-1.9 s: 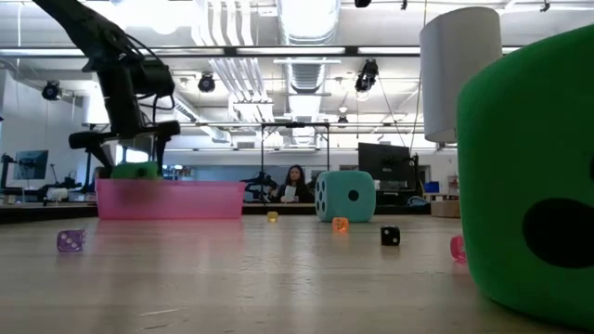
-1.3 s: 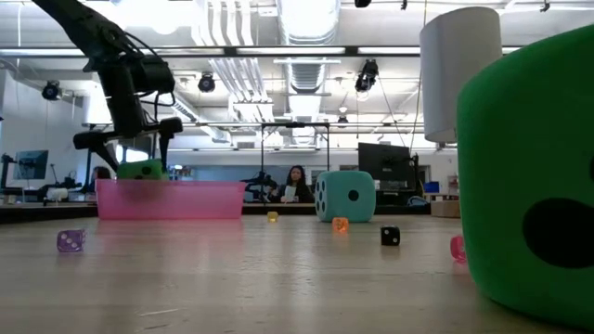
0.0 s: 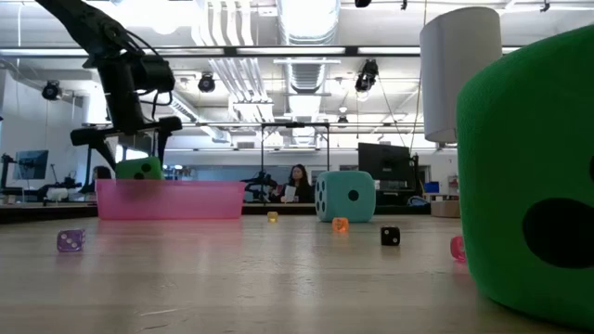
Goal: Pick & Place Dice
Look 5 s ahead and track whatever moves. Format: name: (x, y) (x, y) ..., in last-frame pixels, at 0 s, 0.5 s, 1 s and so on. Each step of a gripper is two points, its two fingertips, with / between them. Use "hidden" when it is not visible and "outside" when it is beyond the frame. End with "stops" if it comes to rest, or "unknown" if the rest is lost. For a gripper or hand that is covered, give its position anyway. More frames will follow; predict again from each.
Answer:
green plush die: (140, 180) (140, 179) (141, 177) (144, 169) (148, 167) (156, 166) (156, 166) (154, 166) (153, 166) stops
robot's left gripper: (120, 175)/(160, 167) (119, 175)/(159, 167) (118, 174)/(161, 166) (123, 160)/(164, 155) (133, 161)/(172, 154) (138, 160)/(175, 153) (137, 160)/(174, 154) (133, 161)/(174, 154) (133, 161)/(174, 154) (135, 160)/(171, 154) (131, 160)/(168, 155)

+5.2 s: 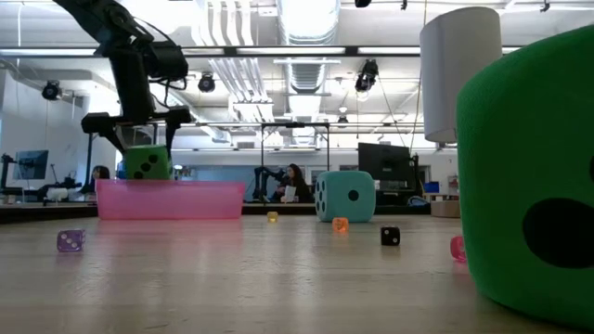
green plush die: (148, 167) (146, 167) (146, 167) (146, 167) (146, 167) (148, 167) (155, 167) (162, 166) stops
robot's left gripper: (129, 161)/(168, 156) (126, 161)/(168, 156) (126, 160)/(167, 156) (126, 160)/(167, 156) (126, 160)/(168, 156) (127, 161)/(169, 156) (135, 163)/(176, 155) (140, 165)/(181, 154) stops
robot's right gripper: outside outside outside outside outside outside (268, 24)/(268, 24) (210, 71)/(210, 71) (173, 105)/(173, 105) (170, 112)/(170, 112) (173, 124)/(173, 124)

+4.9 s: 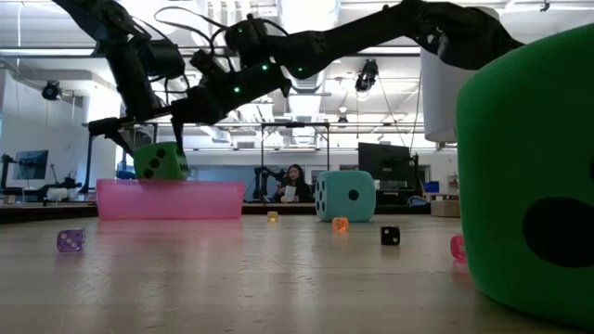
green plush die: (162, 164) (162, 163) (167, 159) (172, 154) (167, 184) (165, 196) stops
robot's left gripper: (140, 164)/(180, 153) (143, 164)/(182, 152) (154, 162)/(192, 146) (153, 151)/(190, 132) (144, 150)/(181, 135) (142, 149)/(177, 137) (136, 135)/(168, 127) (136, 107)/(164, 100) (138, 82)/(156, 66) (132, 71)/(145, 49) (128, 54)/(139, 28)
robot's right gripper: (172, 119)/(172, 119) (174, 131)/(174, 131) (180, 143)/(180, 143) (187, 144)/(187, 144) (182, 121)/(182, 121) (205, 93)/(205, 93) (245, 34)/(245, 34) outside (304, 33)/(304, 33) (330, 47)/(330, 47) (351, 46)/(351, 46)

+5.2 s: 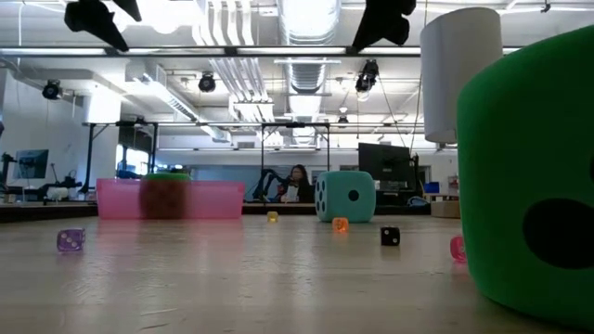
teal plush die: (345, 197) (345, 197) (336, 197) (314, 197) (265, 197) (253, 197) stops
robot's left gripper: (128, 53)/(141, 24) (137, 59)/(157, 34) (143, 62)/(164, 36) (142, 61)/(164, 36) (143, 61)/(164, 37) (143, 61)/(163, 38) (142, 62)/(161, 40) (143, 62)/(163, 39) (151, 62)/(149, 47) stops
robot's right gripper: (354, 54)/(354, 54) (383, 141)/(383, 141) (378, 180)/(378, 180) (340, 187)/(340, 187) (287, 190)/(287, 190) (285, 164)/(285, 164) (283, 100)/(283, 100) (279, 90)/(279, 90) stops

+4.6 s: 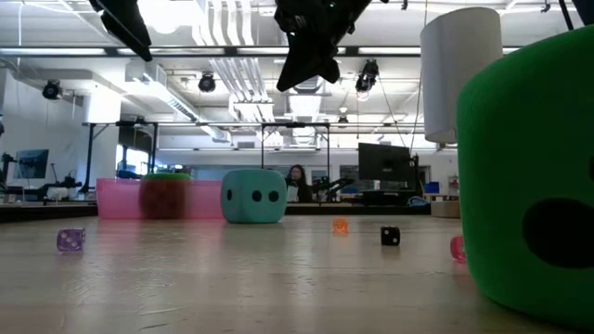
robot's right gripper: (279, 89)/(279, 89) (278, 89)/(278, 89) (280, 95)/(280, 95) (276, 123)/(276, 123) (265, 114)/(269, 117) (247, 99)/(265, 114) (243, 97)/(270, 119) (243, 97)/(270, 119) (257, 96)/(285, 115) (257, 127)/(286, 138) (245, 134)/(276, 147)

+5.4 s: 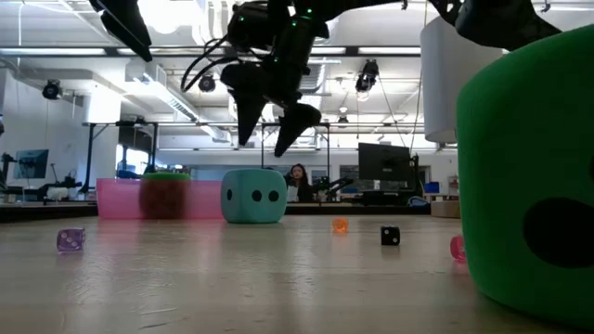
robot's right gripper: (243, 144)/(276, 156) (230, 144)/(266, 158) (236, 153)/(271, 164) (233, 161)/(270, 172) (232, 158)/(268, 169) (235, 160)/(270, 170) (236, 168)/(272, 178) (226, 159)/(263, 171) (232, 167)/(268, 177) (233, 161)/(269, 172) (232, 161)/(267, 171)

